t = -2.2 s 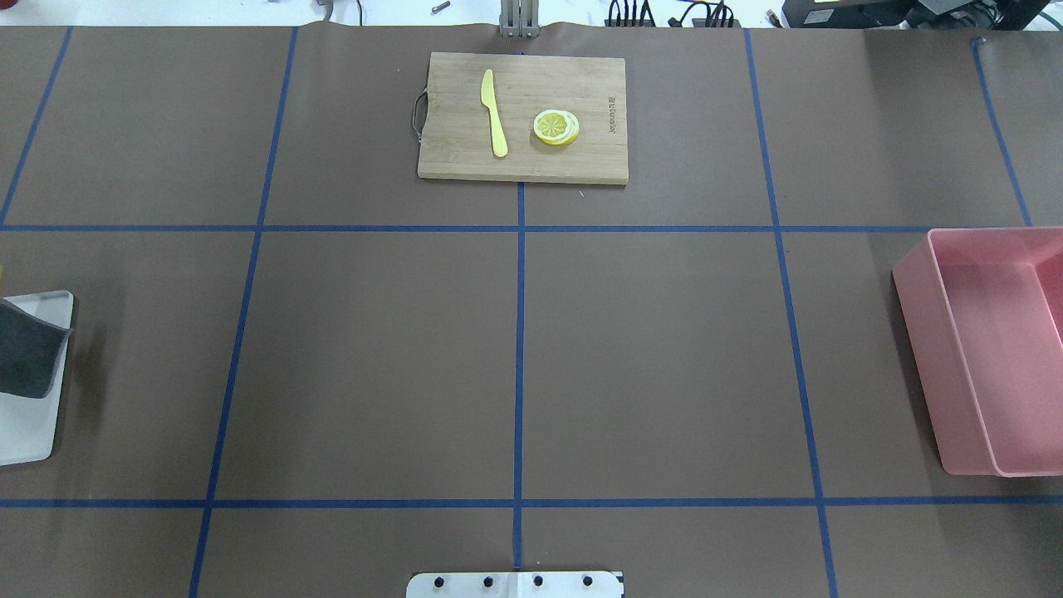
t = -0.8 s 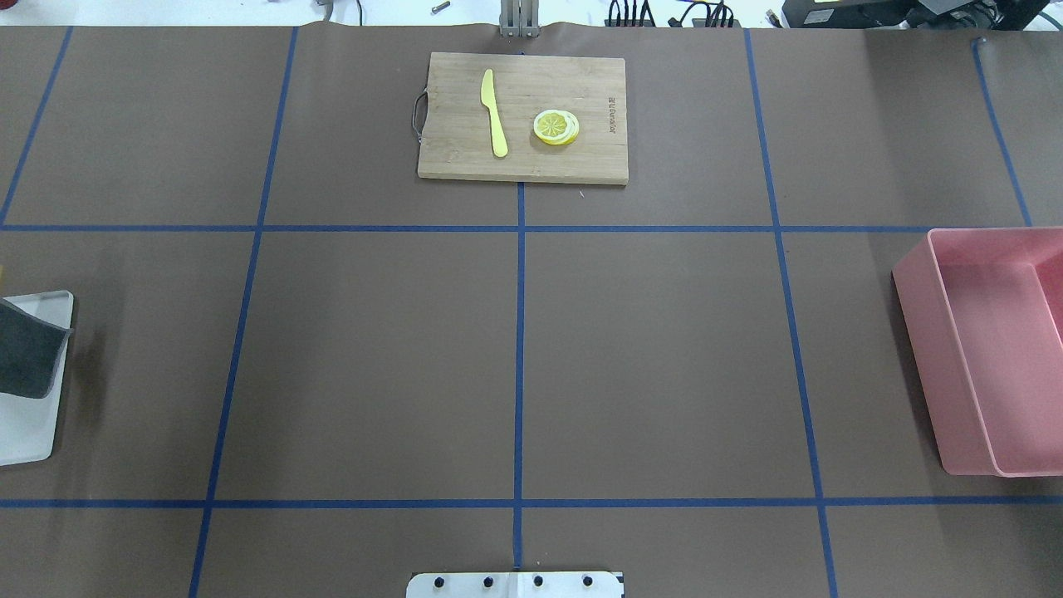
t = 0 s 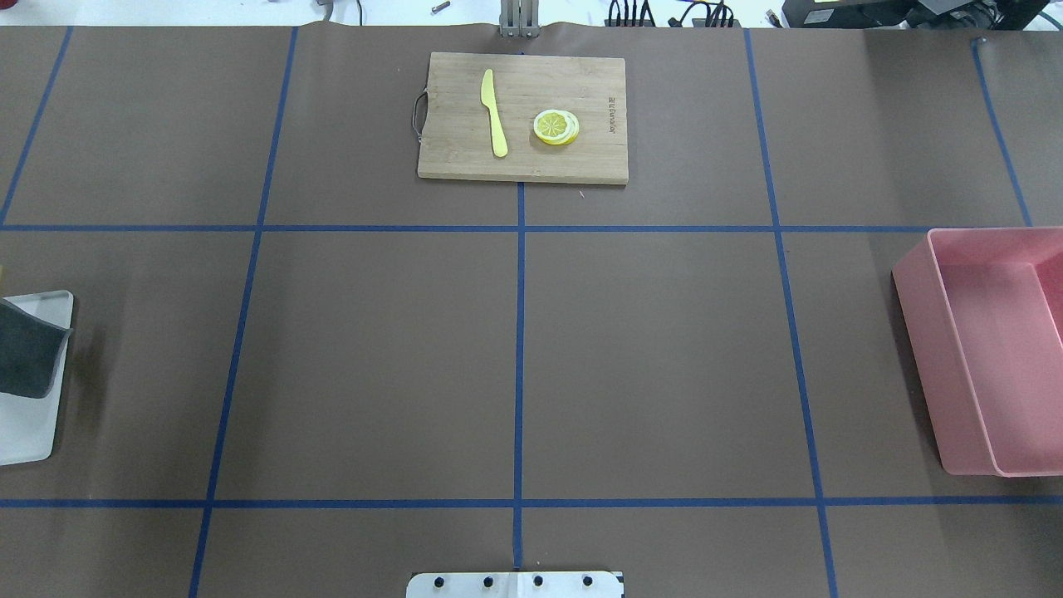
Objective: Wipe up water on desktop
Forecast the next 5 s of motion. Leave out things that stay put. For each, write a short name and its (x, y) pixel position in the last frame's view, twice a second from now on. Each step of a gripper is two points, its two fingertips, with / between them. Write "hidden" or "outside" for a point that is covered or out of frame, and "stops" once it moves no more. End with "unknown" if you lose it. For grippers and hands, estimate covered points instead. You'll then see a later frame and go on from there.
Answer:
dark gray cloth: (23, 347) (23, 347) (23, 347) (23, 347) (23, 347) (23, 347) (23, 346) (78, 300) (189, 266) (327, 247) (416, 246)
robot's left gripper: outside outside outside outside outside outside outside outside (140, 229)/(142, 228) (305, 211)/(307, 210) (396, 209)/(398, 208)
robot's right gripper: outside outside outside outside outside outside outside outside (1024, 293)/outside (873, 244)/(932, 240) (753, 239)/(815, 241)

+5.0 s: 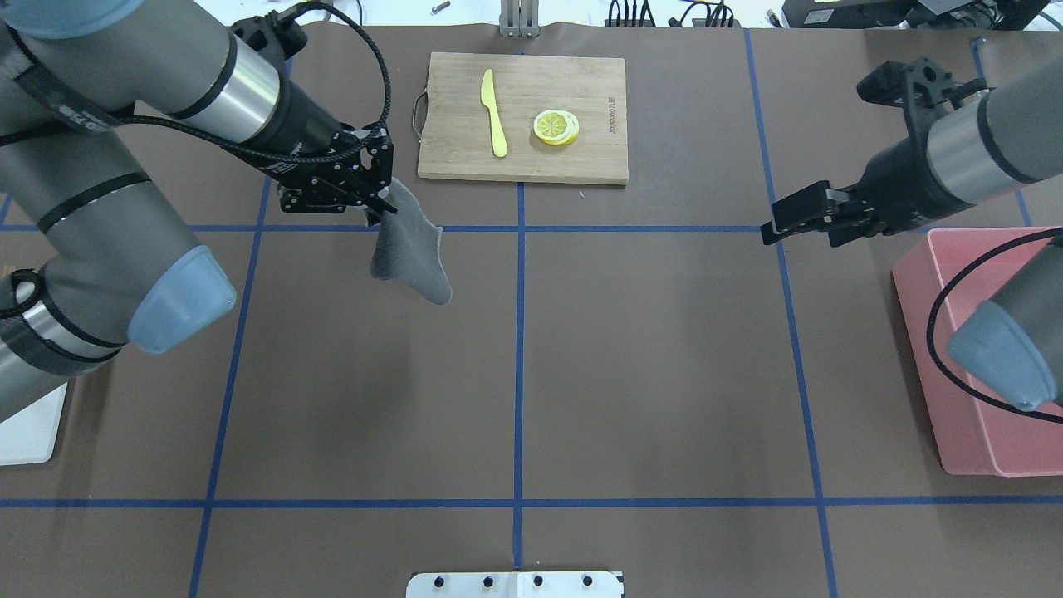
dark gray cloth: (410, 246) (472, 244) (517, 239) (533, 239) (545, 260) (560, 289) (566, 295) (564, 297) (561, 308) (543, 337) (551, 366)
robot's left gripper: (388, 209)/(390, 208) (455, 207)/(457, 206) (514, 198)/(516, 196) (525, 201)/(527, 200) (544, 222)/(546, 220) (558, 248)/(560, 246) (563, 260)/(565, 258) (561, 262)/(563, 261) (511, 240)/(554, 203) (415, 222)/(477, 163) (301, 225)/(363, 170)
robot's right gripper: (765, 238)/(827, 240) (658, 262)/(723, 260) (585, 296)/(652, 290) (554, 312)/(623, 301) (536, 324)/(605, 305) (532, 324)/(590, 307) (542, 315)/(572, 307) (555, 313)/(558, 312) (556, 320)/(559, 319) (526, 358)/(530, 358) (506, 394)/(509, 395)

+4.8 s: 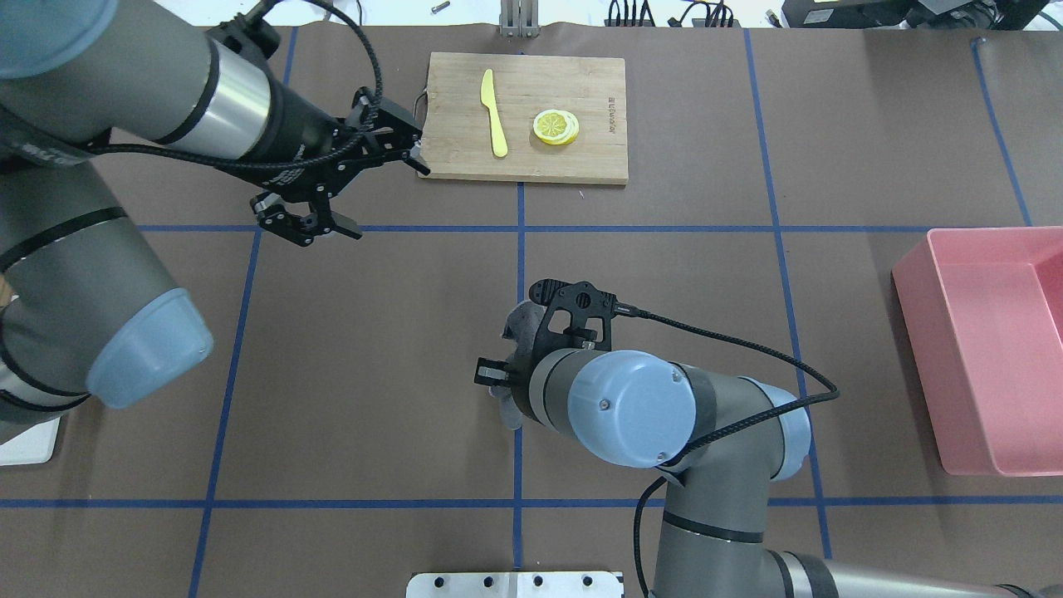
dark gray cloth: (522, 362) (602, 373) (683, 383) (789, 379) (779, 373) (726, 386) (697, 390) (698, 383) (698, 376) (644, 382) (591, 388)
robot's left gripper: (347, 229)/(409, 172) (248, 206)/(310, 150) (207, 198)/(268, 144) (103, 177)/(168, 133) outside/(48, 144) outside/(2, 144) outside outside outside outside outside
robot's right gripper: (506, 379)/(510, 380) (532, 417)/(535, 417) (669, 403)/(672, 403) (800, 389)/(804, 389) (798, 384)/(802, 383) (679, 405)/(682, 405) (533, 395)/(537, 395) (577, 399)/(580, 399) (719, 381)/(722, 381) (798, 371)/(801, 370) (673, 384)/(677, 384)

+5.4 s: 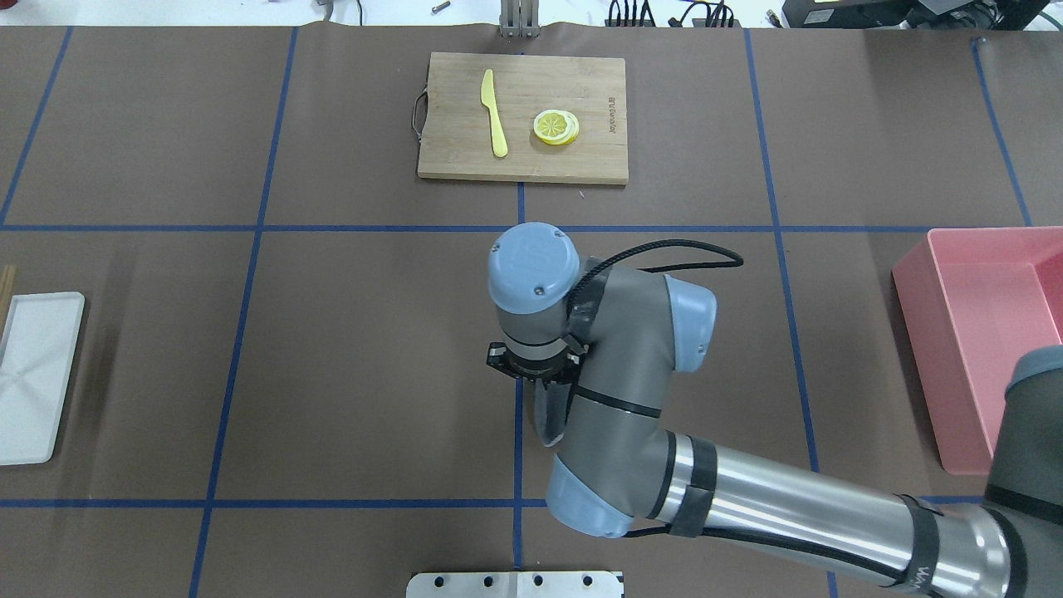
dark gray cloth: (551, 392) (562, 392) (666, 359) (781, 322) (884, 300) (970, 298) (1057, 296) (1056, 312) (1038, 336) (1015, 359) (1015, 359)
robot's right gripper: (550, 385)/(553, 386) (553, 383)/(556, 383) (697, 380)/(700, 380) (773, 348)/(777, 348) (937, 292)/(941, 292) outside outside outside outside outside outside

